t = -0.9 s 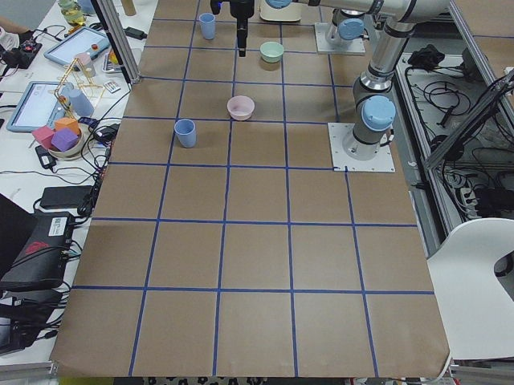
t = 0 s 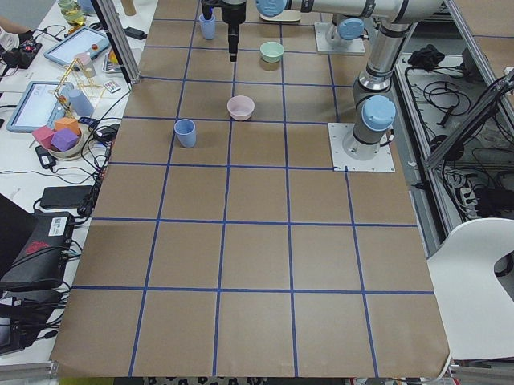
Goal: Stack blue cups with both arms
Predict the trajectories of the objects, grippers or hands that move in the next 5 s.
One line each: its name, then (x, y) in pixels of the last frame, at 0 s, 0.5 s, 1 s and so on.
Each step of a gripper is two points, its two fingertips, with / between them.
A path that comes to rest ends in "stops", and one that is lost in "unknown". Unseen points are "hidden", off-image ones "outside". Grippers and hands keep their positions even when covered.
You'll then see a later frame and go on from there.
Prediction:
blue cup: (186, 133) (186, 133) (186, 133) (185, 132) (183, 118) (187, 103) (201, 85) (214, 68) stops
right gripper: (233, 62)/(233, 59) (215, 86)/(215, 82) (196, 110)/(197, 106) (180, 131)/(182, 125) (181, 115)/(182, 110) (186, 99)/(187, 95) (199, 82)/(200, 78) (213, 64)/(214, 61) (232, 53)/(232, 50) (251, 42)/(250, 38) (253, 45)/(252, 42)

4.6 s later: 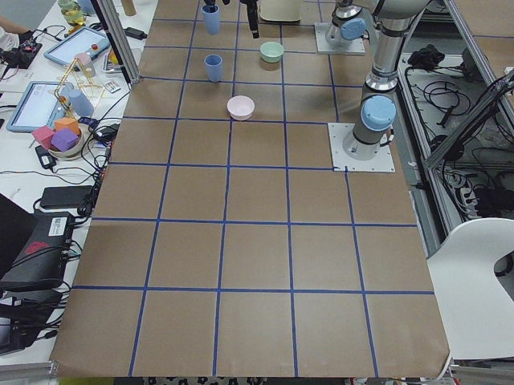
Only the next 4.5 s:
blue cup: (211, 19) (212, 29) (213, 39) (213, 45) (213, 49) (213, 53) (213, 57) stops
right gripper: (256, 38)/(255, 35) (252, 47)/(251, 44) (247, 56)/(247, 53) stops
left gripper: (210, 12)/(212, 10) (212, 22)/(214, 19) (214, 31)/(215, 28) (214, 37)/(216, 35) (212, 39)/(215, 37) (211, 33)/(213, 30) (209, 26)/(211, 23) outside outside outside

